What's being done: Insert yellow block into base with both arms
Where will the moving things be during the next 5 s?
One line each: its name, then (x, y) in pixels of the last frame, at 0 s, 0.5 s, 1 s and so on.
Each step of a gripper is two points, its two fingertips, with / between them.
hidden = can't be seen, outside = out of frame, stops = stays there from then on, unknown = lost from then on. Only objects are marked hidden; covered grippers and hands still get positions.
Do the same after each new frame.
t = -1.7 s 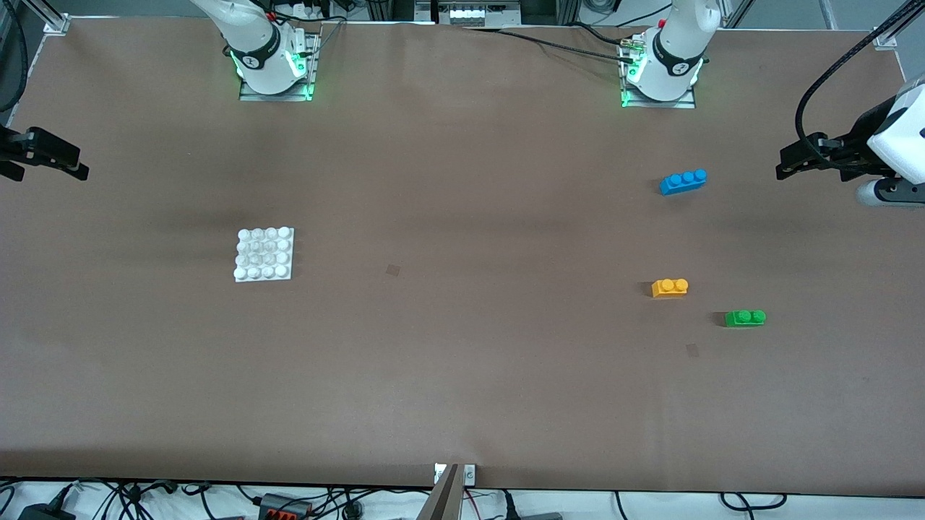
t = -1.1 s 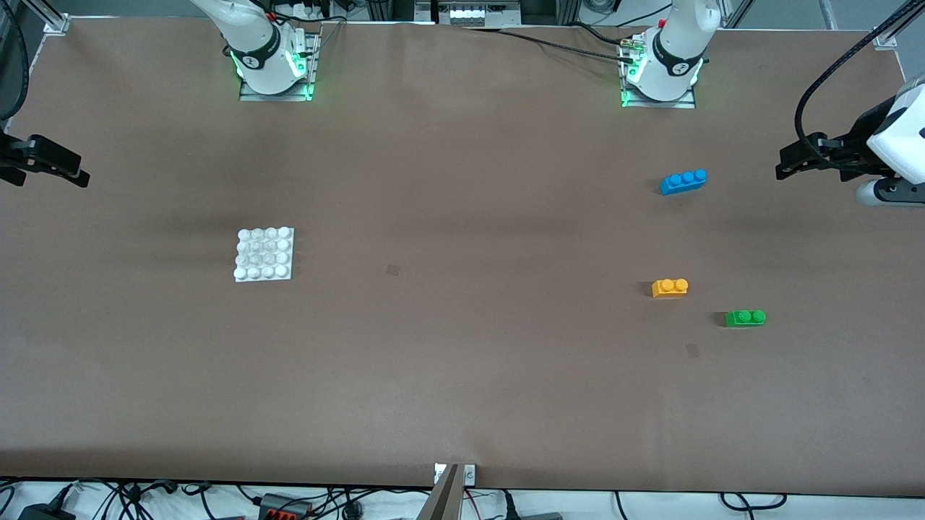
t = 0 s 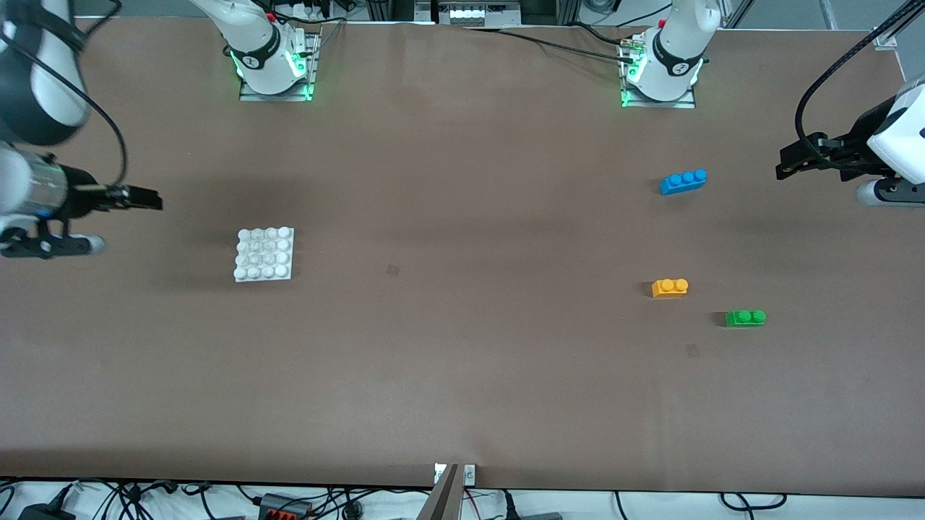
white studded base plate: (264, 254) (264, 254) (264, 254) (264, 254) (263, 254) (266, 254) (280, 253) (346, 253) (431, 257) (471, 256) (485, 256)
robot's left gripper: (775, 178)/(835, 179) (775, 178)/(835, 179) (776, 178)/(836, 179) (776, 179)/(836, 179) (776, 178)/(836, 178) (750, 213)/(805, 214) (682, 245)/(727, 249) (660, 255)/(701, 259) (653, 269)/(693, 273) (654, 275)/(693, 279) (654, 277)/(692, 281)
robot's right gripper: (109, 205)/(158, 204) (181, 238)/(220, 237) (219, 242)/(255, 241) (225, 250)/(260, 250) (230, 249)/(263, 249) (235, 250)/(259, 250) (248, 250)/(271, 249) (321, 250)/(344, 249) (407, 251)/(430, 252) (448, 251)/(469, 252) (455, 255)/(481, 256)

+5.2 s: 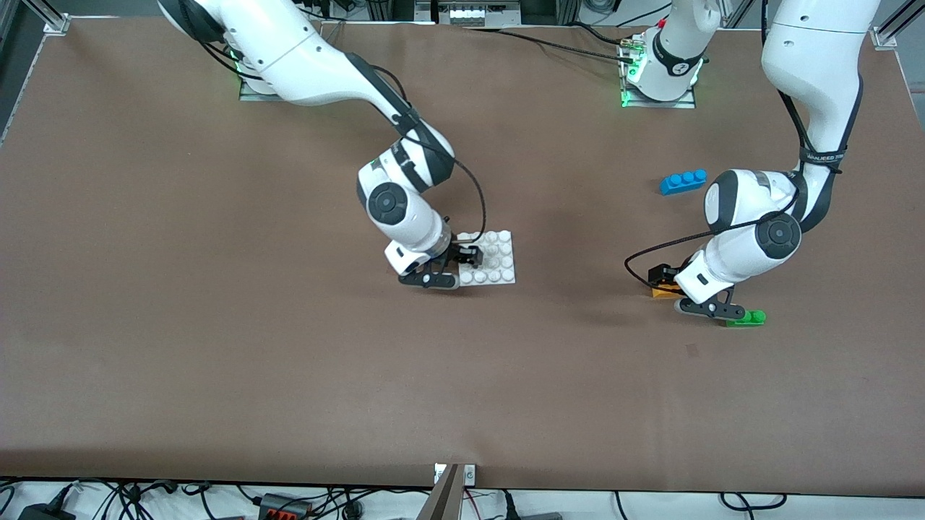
yellow block: (669, 287) (669, 287) (669, 287) (669, 287) (669, 289) (669, 290) (667, 289) (641, 278) (588, 261) (556, 256) hidden
robot's left gripper: (655, 277)/(692, 281) (654, 276)/(692, 281) (654, 275)/(691, 280) (654, 275)/(689, 279) (656, 276)/(688, 280) (659, 278)/(685, 281) (660, 280)/(686, 284) (638, 268)/(666, 270) (578, 252)/(605, 253) (523, 245)/(550, 242) (483, 236)/(509, 231)
robot's right gripper: (447, 263)/(474, 265) (392, 270)/(427, 271) (278, 281)/(317, 278) (171, 265)/(215, 258) (119, 243)/(172, 229) (82, 183)/(135, 173) (43, 162)/(102, 152) (43, 179)/(102, 170) (38, 196)/(94, 190) stops

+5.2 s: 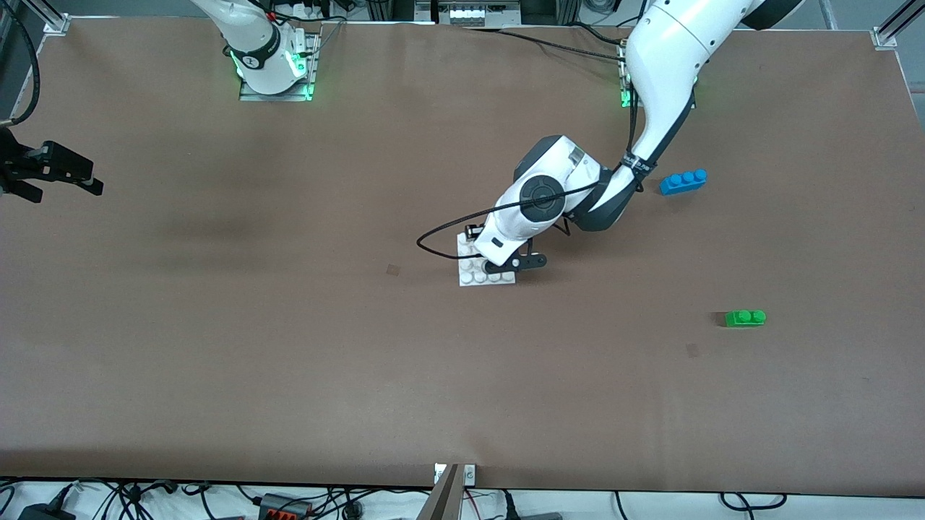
robot's left gripper: (477, 234)/(503, 230) (476, 234)/(502, 231) (474, 243)/(501, 240) (476, 242)/(502, 240) (475, 238)/(501, 237) (474, 237)/(502, 236) (481, 239)/(519, 236) (519, 253)/(562, 252) (596, 263)/(642, 262) (677, 250)/(727, 249) (736, 214)/(789, 212)

